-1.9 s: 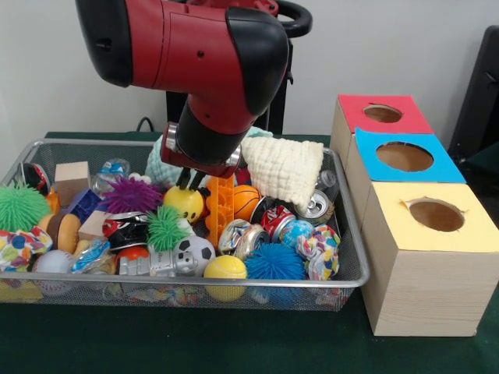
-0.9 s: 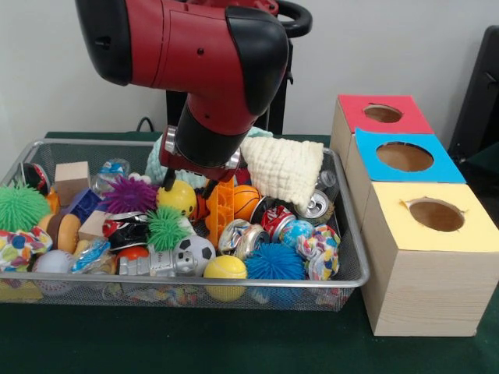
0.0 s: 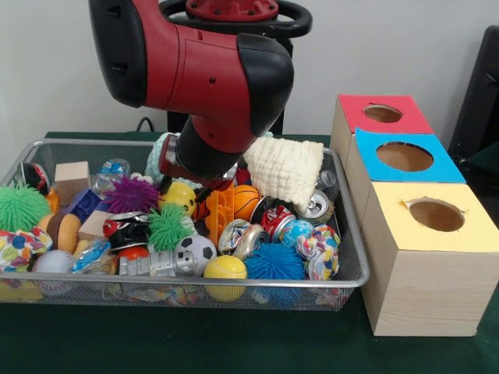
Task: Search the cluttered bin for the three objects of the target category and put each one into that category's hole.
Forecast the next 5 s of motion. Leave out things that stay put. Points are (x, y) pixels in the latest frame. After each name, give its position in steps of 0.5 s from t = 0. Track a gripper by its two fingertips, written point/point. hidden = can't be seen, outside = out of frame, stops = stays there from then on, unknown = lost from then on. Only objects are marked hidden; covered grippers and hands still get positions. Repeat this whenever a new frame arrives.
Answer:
yellow smiley ball: (176, 201) (174, 200) (174, 201) (173, 198) (168, 180) (150, 156) (138, 139) (143, 146) (180, 193) (188, 199) (188, 199)
gripper: (187, 200)/(161, 193) (180, 200)/(162, 195) (174, 199)/(168, 197) (174, 198)/(168, 197) (166, 171)/(159, 169) (146, 143)/(139, 140) (139, 130)/(132, 127) (145, 133)/(117, 120) (138, 130)/(108, 115) (135, 164)/(103, 150) (142, 200)/(109, 190)

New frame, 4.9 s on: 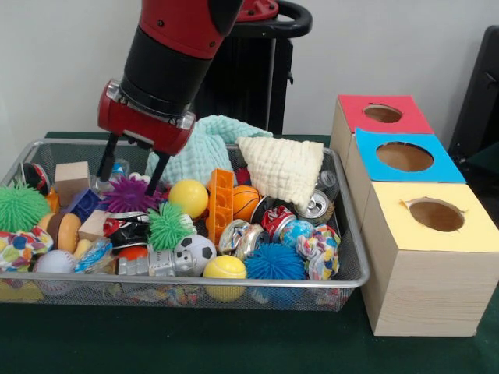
crushed gold can: (242, 240) (242, 240) (242, 240) (242, 240) (242, 240) (242, 240) (245, 239) (256, 232) (251, 235) (247, 238) (246, 238)
crushed red can: (274, 219) (274, 219) (274, 219) (274, 219) (274, 219) (274, 219) (275, 218) (284, 211) (283, 218) stops
blue globe ball: (298, 237) (298, 237) (298, 237) (298, 237) (298, 237) (298, 237) (300, 236) (313, 233) stops
silver toy robot: (157, 265) (157, 265) (157, 265) (157, 265) (157, 265) (157, 265) (157, 265) (157, 265) (156, 265) (147, 266) (125, 267)
crushed bottle with blue label: (94, 259) (94, 259) (94, 259) (94, 259) (94, 259) (94, 259) (94, 259) (94, 259) (94, 259) (88, 257) (70, 250)
small soccer ball: (195, 256) (195, 256) (195, 256) (195, 256) (195, 256) (195, 256) (195, 256) (195, 256) (193, 256) (184, 259) (182, 259)
gripper: (140, 198)/(107, 187) (159, 212)/(127, 203) (180, 189)/(151, 181) (193, 169)/(165, 162) (190, 213)/(160, 207) (199, 234)/(168, 230) (225, 234)/(197, 230) (224, 232)/(196, 228) (215, 235)/(186, 231) (171, 253)/(141, 246) (124, 248)/(94, 241)

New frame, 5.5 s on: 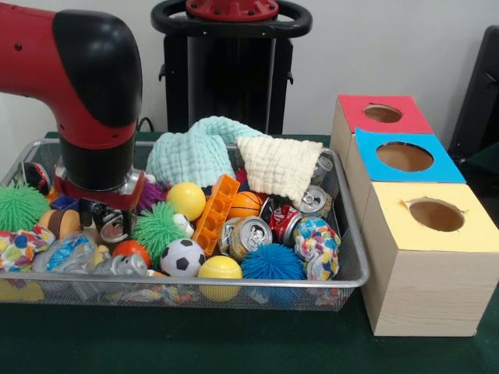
crushed black can: (110, 221) (121, 193) (133, 185) (150, 199) (151, 199) (152, 199) (150, 200) (141, 205) (137, 212) stops
purple spiky ball: (140, 195) (142, 194) (143, 195) (132, 189) (130, 189) (130, 189) (131, 189) (132, 189) stops
gripper: (117, 232)/(87, 225) (126, 199)/(97, 194) (142, 186)/(113, 182) (168, 201)/(138, 200) (175, 203)/(145, 203) (177, 204)/(147, 203) (181, 203)/(151, 203) (193, 198)/(164, 198) (197, 191)/(169, 191) (197, 191)/(169, 191) (197, 201)/(169, 202)

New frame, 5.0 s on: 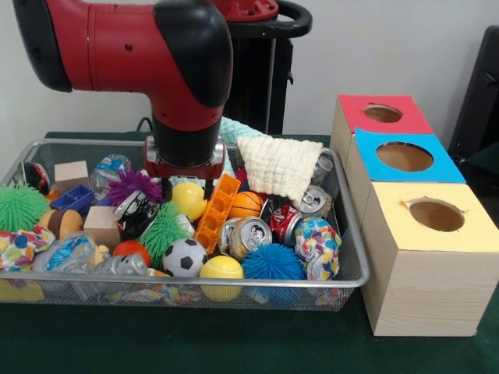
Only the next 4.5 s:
yellow smiley ball: (188, 201) (185, 207) (185, 209) (183, 205) (178, 195) (176, 192) (173, 191) (146, 174) (120, 159) (108, 151)
purple spiky ball: (135, 189) (133, 189) (131, 188) (131, 188) (131, 188) (131, 188) (129, 188) (106, 189) (90, 189) (86, 189)
gripper: (197, 200)/(169, 201) (193, 214)/(166, 215) (194, 223)/(167, 223) (193, 215)/(166, 215) (187, 194)/(160, 193) (173, 189)/(168, 189) (173, 189)/(168, 188) (147, 170)/(142, 170) (116, 151)/(111, 150) (114, 159)/(109, 158)

